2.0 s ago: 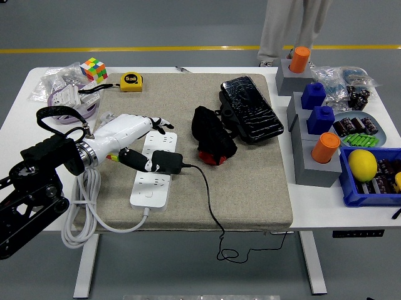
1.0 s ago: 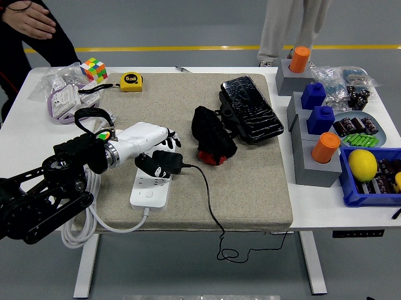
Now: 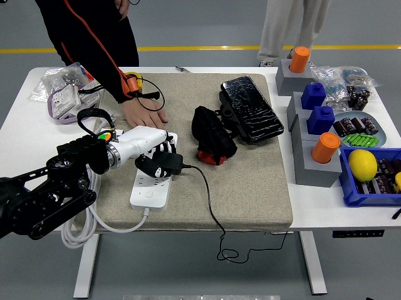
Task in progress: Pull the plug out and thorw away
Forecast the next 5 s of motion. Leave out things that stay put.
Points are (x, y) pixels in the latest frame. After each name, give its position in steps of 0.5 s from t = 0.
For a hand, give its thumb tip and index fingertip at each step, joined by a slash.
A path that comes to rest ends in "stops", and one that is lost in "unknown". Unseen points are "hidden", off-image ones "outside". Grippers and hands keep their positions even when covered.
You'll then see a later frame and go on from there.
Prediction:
black power adapter plug: (168, 163) (172, 161) (188, 157) (210, 168) (214, 171) (212, 175) (213, 177) stops
left robot hand: (173, 172)/(175, 151) (176, 171)/(180, 150) (190, 170)/(196, 145) (214, 182)/(218, 154) (218, 184)/(222, 158) (215, 186)/(219, 160) (211, 185)/(217, 144) (192, 180)/(202, 134) (157, 187)/(166, 163) (139, 197)/(149, 188) (139, 201)/(150, 192)
human hand on the right: (117, 8)/(120, 19) (130, 11)/(132, 22) stops

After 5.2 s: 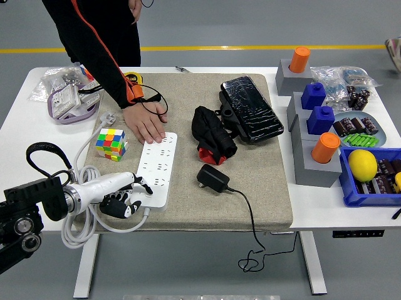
left robot hand: (140, 202)/(152, 194) (140, 203)/(151, 195) (140, 179)/(152, 169) (143, 157)/(147, 139) (143, 145)/(135, 118) (131, 128)/(119, 105) (130, 130)/(118, 109) (130, 129)/(118, 106) (128, 126)/(117, 104) stops
human hand on the left: (167, 122)/(165, 137) (167, 122)/(165, 137) (157, 91)/(157, 106) outside outside outside outside outside outside outside outside

